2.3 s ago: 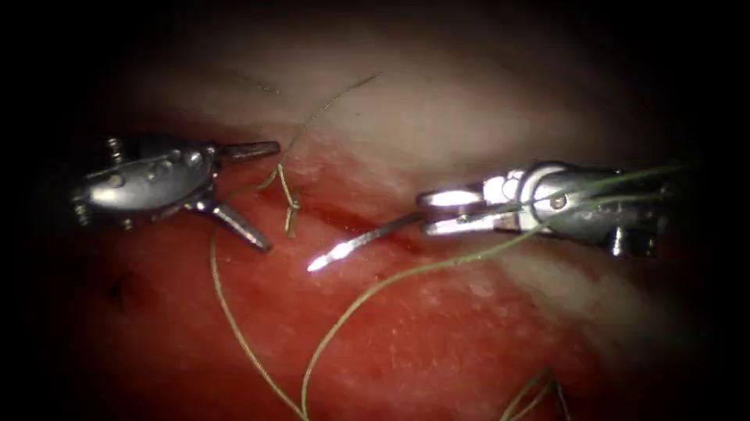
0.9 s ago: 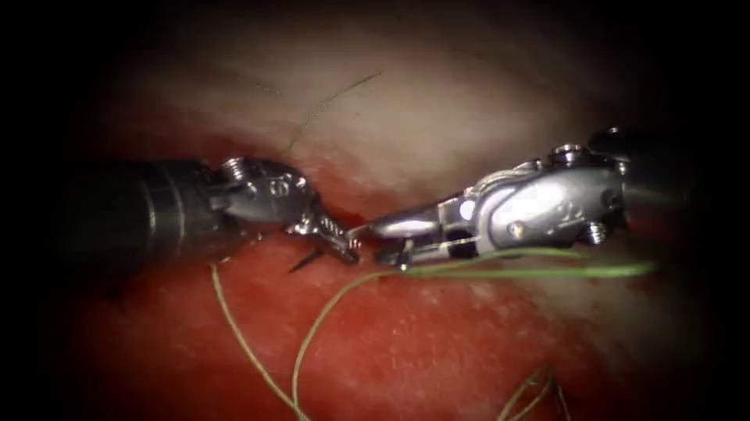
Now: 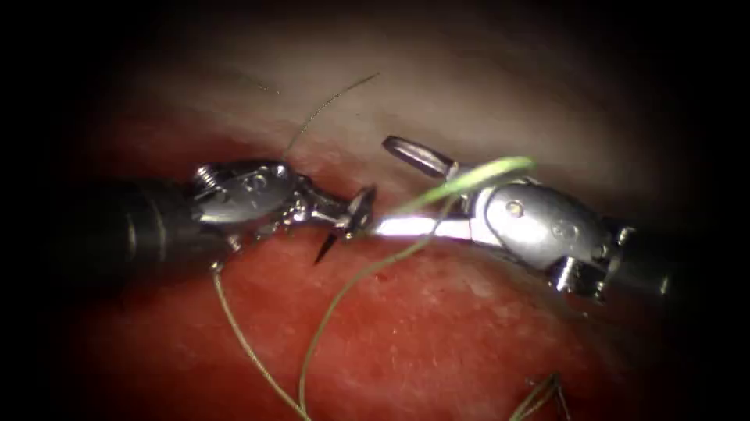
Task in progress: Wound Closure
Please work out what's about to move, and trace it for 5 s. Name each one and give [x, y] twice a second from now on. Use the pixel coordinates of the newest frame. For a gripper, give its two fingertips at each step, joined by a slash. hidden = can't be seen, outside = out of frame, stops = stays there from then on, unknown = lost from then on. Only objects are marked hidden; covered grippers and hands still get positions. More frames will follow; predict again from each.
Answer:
curved metal suture needle: [354, 215] [357, 209] [359, 212] [374, 206] [379, 194] [391, 173] [387, 159] [379, 148] [370, 137] [364, 144] [357, 151]
green suture thread: [342, 288] [342, 284] [342, 284] [350, 283] [356, 271] [362, 264] [358, 260] [351, 256] [345, 253] [345, 260] [346, 267]
left gripper: [362, 219]/[356, 229] [367, 210]/[361, 221] [368, 212]/[362, 223] [367, 180]/[374, 215] [304, 118]/[316, 222] [335, 164]/[343, 235] [338, 194]/[343, 249] [334, 220]/[336, 264] [329, 247]/[329, 280] [330, 248]/[331, 282] [330, 250]/[333, 285]
right gripper: [384, 141]/[364, 228] [370, 134]/[352, 214] [355, 147]/[339, 189] [366, 150]/[357, 179] [369, 140]/[362, 167] [385, 115]/[379, 133] [379, 108]/[373, 124] [368, 105]/[362, 122] [357, 102]/[352, 119] [352, 107]/[345, 126] [346, 112]/[339, 132]

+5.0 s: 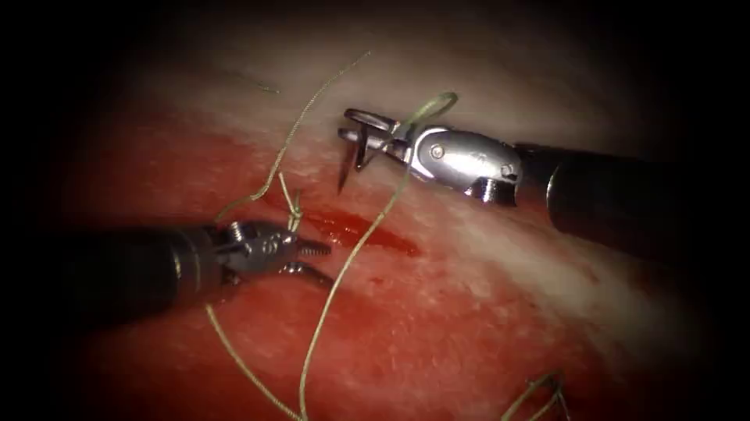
curved metal suture needle: [357, 151] [354, 159] [350, 166] [345, 173] [348, 179] [344, 199] [338, 223] [331, 242] [323, 243] [320, 239] [320, 233]
green suture thread: [346, 267] [346, 272] [347, 277] [346, 284] [347, 291] [345, 300] [344, 309] [342, 316] [343, 314] [347, 309] [354, 303]
right gripper: [346, 112]/[339, 132] [342, 119]/[336, 139] [339, 126]/[333, 146] [334, 130]/[328, 150] [337, 135]/[331, 155] [334, 154]/[327, 174] [329, 178]/[321, 198] [323, 197]/[315, 217] [314, 199]/[306, 218] [310, 197]/[301, 216] [310, 194]/[300, 213]

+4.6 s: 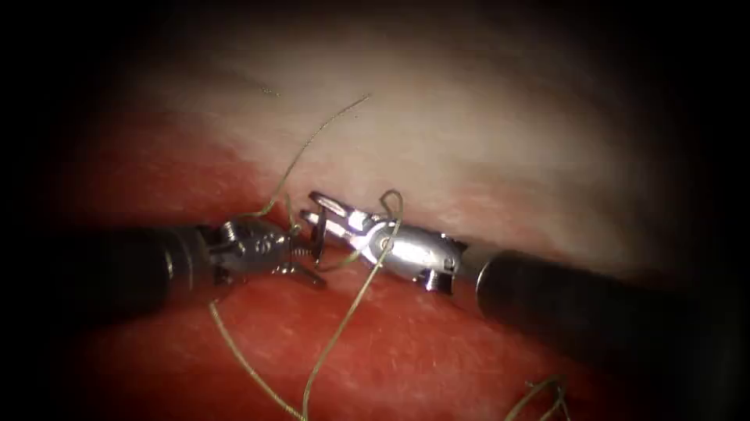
curved metal suture needle: [320, 236] [320, 233] [316, 229] [315, 224] [312, 226] [305, 246] [307, 245] [320, 235] [327, 216] [330, 206] [331, 192]
green suture thread: [349, 308] [355, 302] [362, 292] [368, 287] [372, 282] [375, 282] [377, 281] [383, 278] [385, 274] [385, 270] [386, 262]
right gripper: [311, 195]/[301, 214] [309, 194]/[300, 213] [305, 195]/[295, 214] [305, 194]/[297, 211] [305, 202]/[297, 217] [298, 232]/[293, 244] [300, 232]/[296, 244] [307, 213]/[303, 229] [312, 190]/[307, 208] [312, 180]/[308, 197] [312, 166]/[308, 183]

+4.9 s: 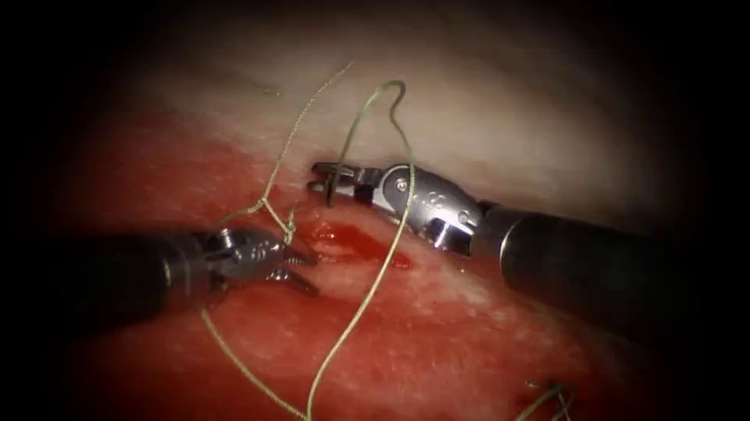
curved metal suture needle: [332, 194] [330, 185] [332, 184] [330, 174] [327, 163] [323, 156] [320, 164] [324, 167] [321, 195] [318, 222] [316, 238]
green suture thread: [386, 263] [386, 257] [386, 257] [387, 251] [373, 243] [361, 236] [355, 237] [349, 236] [352, 236] stops
right gripper: [312, 168]/[308, 186] [312, 156]/[308, 173] [314, 153]/[311, 172] [314, 144]/[309, 160] [313, 128]/[309, 143] [311, 119]/[307, 132] [306, 136]/[302, 149] [309, 146]/[304, 157] [305, 166]/[300, 178] [301, 186]/[296, 200] [295, 192]/[292, 215]

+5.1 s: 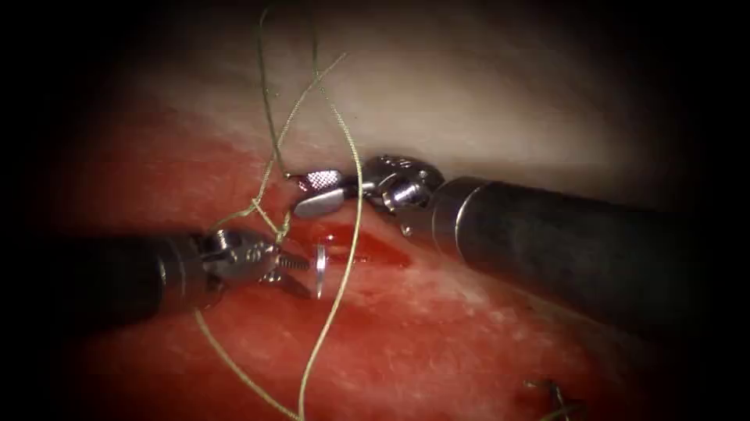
left gripper: [309, 264]/[311, 296] [308, 264]/[309, 295] [311, 265]/[309, 296] [309, 265]/[309, 295] [308, 265]/[309, 295] [307, 263]/[308, 295] [308, 258]/[299, 298] [311, 248]/[293, 293] [323, 256]/[301, 304] [348, 253]/[321, 302] [355, 278]/[347, 282]
right gripper: [293, 182]/[292, 213] [286, 164]/[285, 210] [298, 159]/[294, 175] [299, 171]/[295, 186] [299, 182]/[297, 196] [303, 189]/[303, 205] [316, 177]/[327, 210] [351, 171]/[363, 210] [365, 185]/[374, 225] [360, 198]/[370, 240] [359, 209]/[370, 249]

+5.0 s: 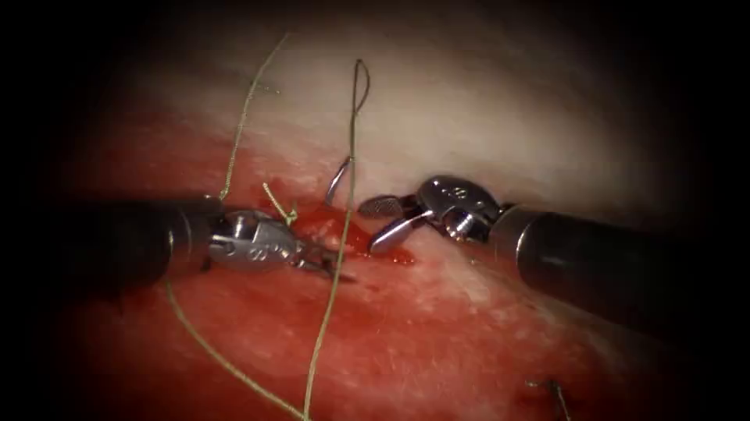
curved metal suture needle: [327, 222] [312, 251] [300, 292] [294, 309] [287, 298] [289, 268] [293, 255] [299, 246] [312, 237] [326, 222] [337, 159]
green suture thread: [343, 246] [322, 248] [328, 271] [334, 277] [340, 296] [316, 305] [307, 294] [313, 275] [314, 278] [319, 282] [316, 260]
left gripper: [355, 278]/[347, 282] [330, 281]/[316, 296] [313, 330]/[298, 349] [306, 347]/[291, 366] [312, 343]/[295, 361] [301, 309]/[289, 328] [292, 293]/[282, 313] [288, 277]/[280, 296] [301, 271]/[293, 291] [314, 268]/[305, 288] [332, 216]/[327, 236]
right gripper: [359, 209]/[370, 249] [368, 213]/[381, 255] [369, 222]/[384, 269] [386, 191]/[395, 248] [318, 170]/[320, 227] [315, 254]/[324, 313] [314, 292]/[327, 363] [341, 277]/[361, 348] [345, 254]/[347, 309] [360, 234]/[349, 270] [387, 203]/[379, 233]

